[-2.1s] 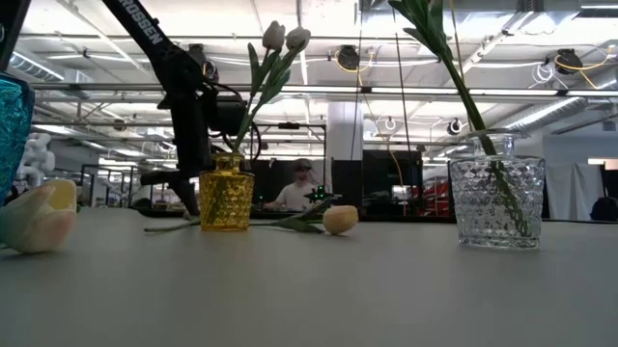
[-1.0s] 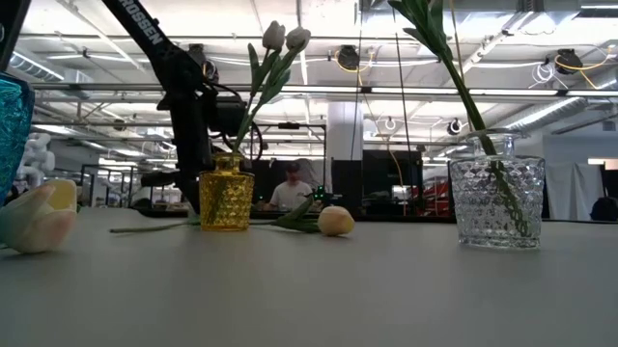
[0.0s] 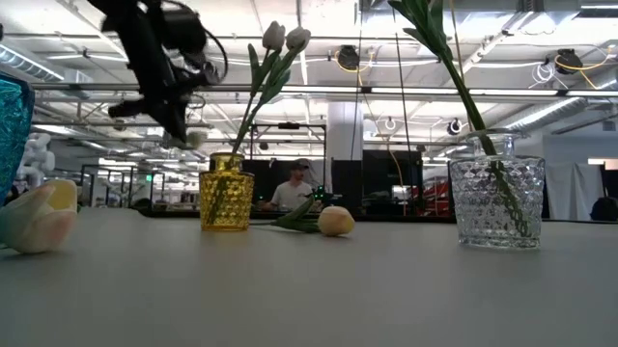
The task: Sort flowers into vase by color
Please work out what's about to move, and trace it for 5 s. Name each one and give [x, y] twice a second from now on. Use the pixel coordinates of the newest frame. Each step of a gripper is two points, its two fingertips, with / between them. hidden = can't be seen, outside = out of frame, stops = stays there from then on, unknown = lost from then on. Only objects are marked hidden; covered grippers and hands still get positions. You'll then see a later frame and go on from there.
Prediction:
white tulip: [180, 142] [170, 78] hidden hidden hidden hidden hidden hidden hidden hidden hidden
robot's left gripper: [182, 145]/[182, 145] [173, 78]/[173, 78] outside outside outside outside outside outside outside outside outside

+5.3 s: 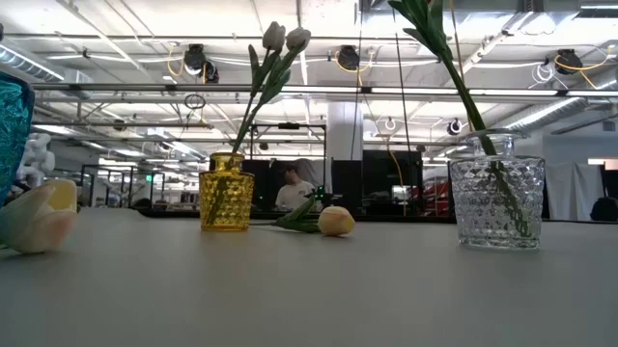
robot's left gripper: outside outside outside outside outside outside outside outside outside [70, 58]/[8, 31] [71, 113]/[10, 92]

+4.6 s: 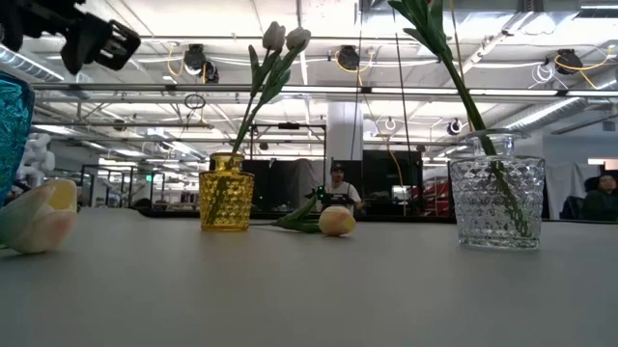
pale pink tulip: [29, 221] [29, 221] [29, 221] [29, 221] [29, 221] [29, 221] [28, 220] [27, 220] [29, 221] [39, 221] [65, 221]
robot's left gripper: [73, 68]/[12, 42] [69, 123]/[8, 103] [67, 164]/[6, 147] [108, 158]/[51, 143] [70, 219]/[9, 211] [70, 216]/[8, 207] [76, 218]/[20, 212] [51, 216]/outside [49, 239]/outside [39, 239]/outside [26, 239]/[23, 239]

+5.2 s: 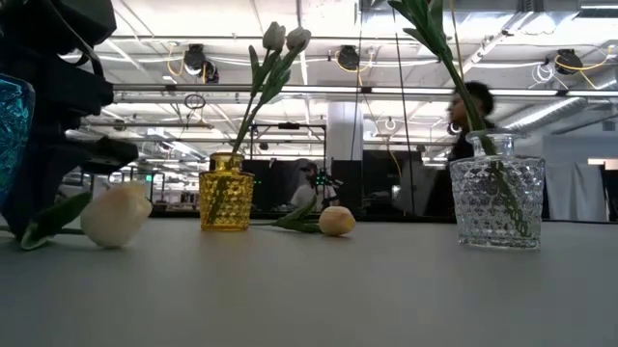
pale pink tulip: [75, 222] [117, 149] [159, 75] hidden hidden hidden hidden hidden hidden hidden hidden
robot's left gripper: [29, 237]/[27, 237] [105, 187]/[104, 187] [166, 100]/[166, 100] outside outside outside outside outside outside outside outside

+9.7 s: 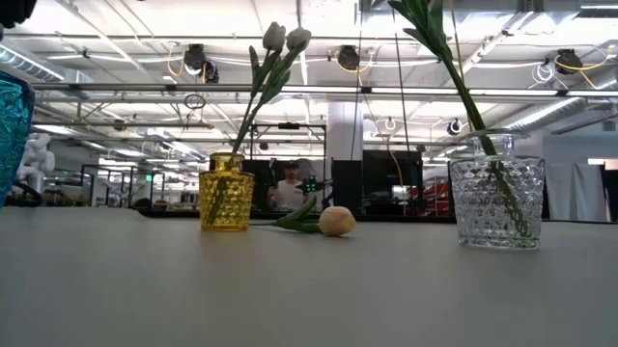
robot's right gripper: outside outside outside outside outside outside outside outside outside [426, 15]/[434, 25] [406, 83]/[413, 91]

